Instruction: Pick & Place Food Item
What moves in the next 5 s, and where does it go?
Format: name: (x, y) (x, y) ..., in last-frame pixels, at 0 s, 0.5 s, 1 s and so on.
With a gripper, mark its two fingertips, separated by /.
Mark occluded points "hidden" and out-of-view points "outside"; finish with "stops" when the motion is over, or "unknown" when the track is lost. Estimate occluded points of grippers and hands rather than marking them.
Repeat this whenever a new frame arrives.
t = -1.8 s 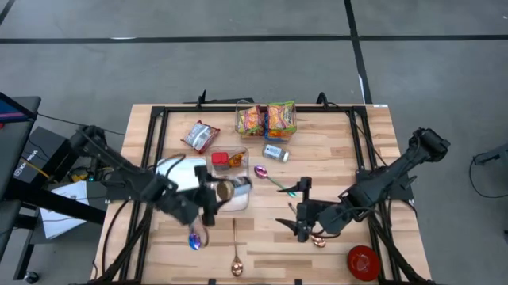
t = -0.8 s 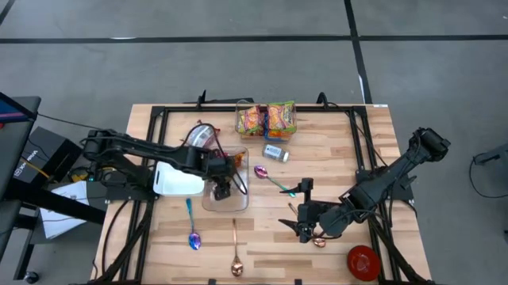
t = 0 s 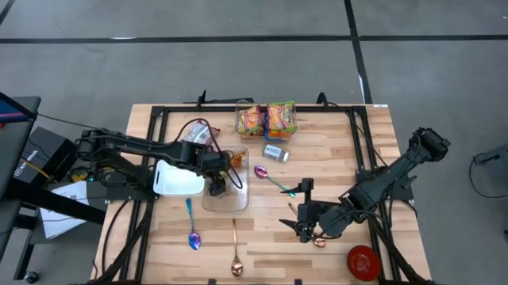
robot's left gripper: (219, 166)/(224, 182) (218, 162)/(221, 180) (231, 214)/(216, 236) (208, 243)/(198, 266) (199, 242)/(193, 265) stops
robot's right gripper: (280, 219)/(281, 192) (280, 218)/(281, 192) (286, 211)/(290, 186) (298, 203)/(305, 180) (303, 215)/(312, 195) (314, 227)/(324, 212) (308, 225)/(318, 211) (305, 222)/(316, 208) (304, 220)/(314, 206) (300, 220)/(311, 207) (300, 226)/(309, 212)

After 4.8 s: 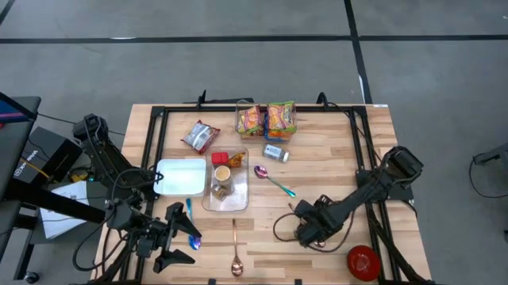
copper spoon: (307, 226) (307, 226) (307, 226) (307, 226) (306, 227) (305, 228) (303, 229) (298, 226) (288, 221) (276, 221) (270, 227)
robot's left gripper: (200, 239)/(194, 263) (200, 239)/(194, 263) (200, 239)/(194, 263) (200, 239)/(194, 263) (200, 239)/(194, 263) (200, 239)/(194, 263) (200, 239)/(194, 263) (205, 232)/(201, 256) (236, 226)/(233, 244) (248, 225)/(243, 242) (250, 226)/(243, 241)
robot's right gripper: (303, 224)/(313, 210) (301, 230)/(310, 216) (302, 232)/(309, 220) (303, 232)/(309, 221) (303, 234)/(308, 224) (306, 233)/(309, 226) (308, 230)/(308, 229) (300, 237)/(300, 236) (290, 221)/(290, 221) (277, 222)/(277, 222) (272, 228)/(272, 228)

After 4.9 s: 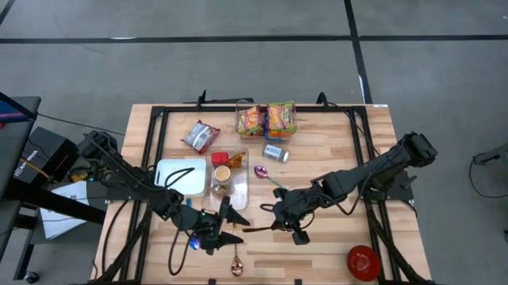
copper spoon: (270, 227) (269, 227) (269, 227) (269, 227) (268, 225) (268, 223) (241, 196) (221, 179) (225, 154) (227, 125) (201, 123)
robot's left gripper: (250, 226)/(243, 241) (251, 224)/(246, 237) (250, 230)/(246, 238) (250, 232)/(247, 237) (249, 233)/(249, 233) (249, 232)/(249, 232) (229, 205)/(229, 206) (204, 197)/(204, 197) (214, 167)/(214, 168) (219, 119)/(219, 119) (200, 125)/(200, 125)
robot's right gripper: (272, 228)/(272, 228) (271, 228)/(271, 228) (271, 228)/(271, 228) (271, 228)/(271, 228) (271, 229)/(270, 226) (268, 230)/(264, 215) (269, 224)/(266, 206) (271, 224)/(268, 206) stops

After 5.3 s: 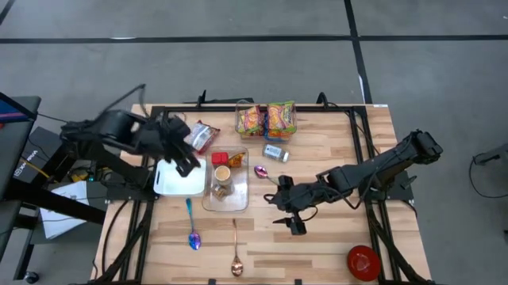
copper spoon: (181, 131) (177, 152) (175, 169) (179, 172) (183, 175) stops
robot's left gripper: (194, 147)/(194, 147) (182, 160)/(182, 160) (179, 161)/(180, 161) (182, 158)/(186, 162) (192, 164)/(196, 172) (198, 202)/(197, 212) (188, 236)/(184, 247) (184, 230)/(189, 236) (187, 226)/(194, 229) (188, 226)/(193, 227) (186, 228)/(187, 229)

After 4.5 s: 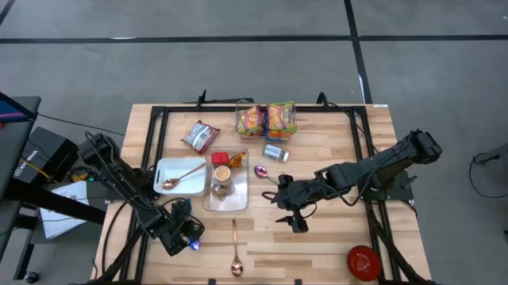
iridescent blue spoon: (192, 226) (188, 230) (183, 234) (188, 213) (192, 192) (196, 171) (191, 172) (184, 173) stops
robot's left gripper: (188, 226)/(193, 227) (186, 228)/(187, 229) (183, 237)/(183, 237) (183, 251)/(183, 251) (202, 216)/(202, 216) (198, 173)/(198, 173) (190, 174)/(190, 174) (182, 173)/(182, 173) (178, 175)/(179, 177) (185, 174)/(189, 182) (210, 207)/(206, 218)

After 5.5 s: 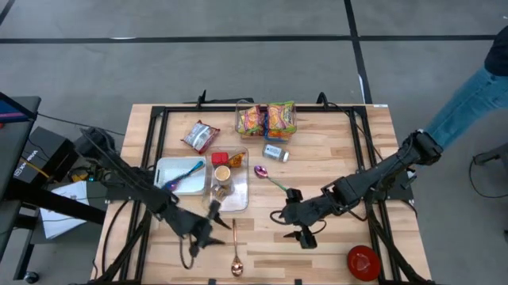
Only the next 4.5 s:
copper spoon: (236, 249) (236, 249) (236, 249) (234, 249) (231, 249) (231, 250) (232, 251) (230, 251) (220, 249) (198, 244)
robot's left gripper: (230, 231)/(224, 244) (237, 253)/(228, 261) (240, 252)/(232, 257) (240, 250)/(233, 254) (240, 255)/(232, 258) (238, 250)/(235, 252) (235, 254)/(234, 254) (233, 259)/(233, 260) (225, 254)/(224, 254) (206, 242)/(205, 242)
robot's right gripper: (283, 235)/(279, 217) (285, 239)/(282, 221) (286, 240)/(282, 222) (287, 242)/(283, 223) (287, 242)/(283, 224) stops

